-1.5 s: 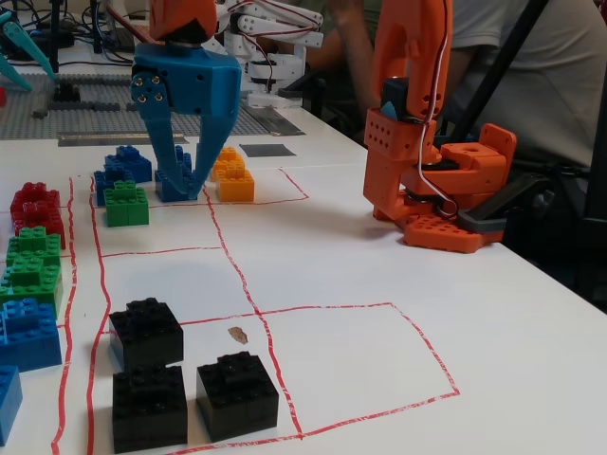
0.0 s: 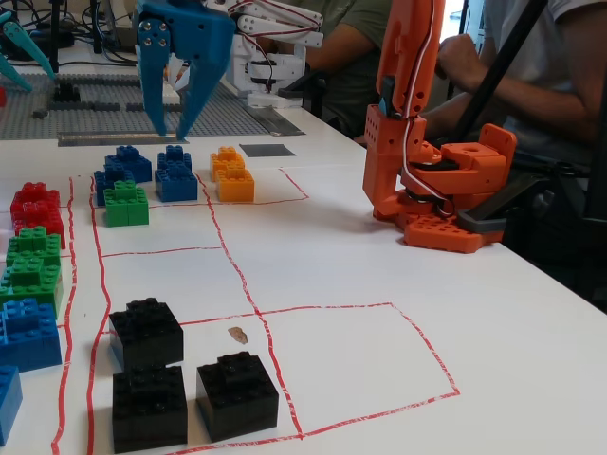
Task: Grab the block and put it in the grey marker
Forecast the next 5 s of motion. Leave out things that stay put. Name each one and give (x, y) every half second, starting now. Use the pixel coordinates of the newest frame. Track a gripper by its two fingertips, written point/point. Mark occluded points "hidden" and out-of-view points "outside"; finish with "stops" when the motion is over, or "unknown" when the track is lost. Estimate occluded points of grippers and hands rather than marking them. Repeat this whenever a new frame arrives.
green toy block: (126, 204) (126, 204) (126, 204) (126, 204) (126, 204) (124, 202) (138, 203) (162, 170) (181, 122) (208, 111) (243, 117)
gripper: (185, 148)/(185, 145) (181, 150)/(182, 137) (179, 180)/(179, 164) (168, 201)/(168, 184) (168, 219)/(164, 203) (157, 216)/(154, 205) (158, 218)/(155, 207) (200, 187)/(192, 177) (211, 148)/(206, 139) (225, 126)/(224, 118) (258, 128)/(257, 121)

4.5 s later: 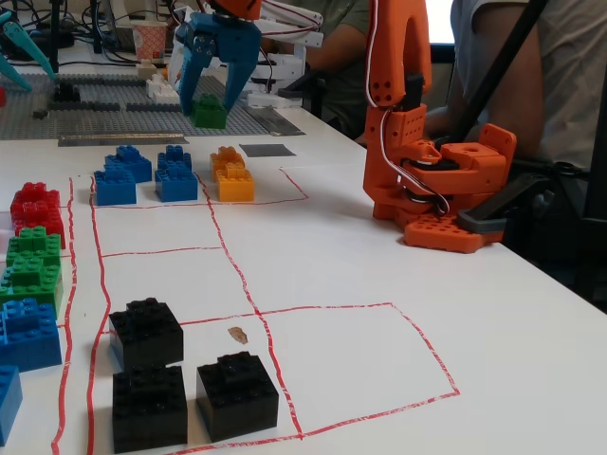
green toy block: (208, 111) (243, 117) (259, 119) (264, 139) stops
gripper: (225, 126)/(224, 118) (258, 128)/(257, 121) (272, 130)/(270, 124) (278, 151)/(276, 145) (287, 141)/(284, 133) (273, 106)/(272, 105) (247, 154)/(247, 154) (238, 183)/(238, 183) (212, 195)/(212, 195) (208, 196)/(208, 196) (211, 200)/(211, 200)

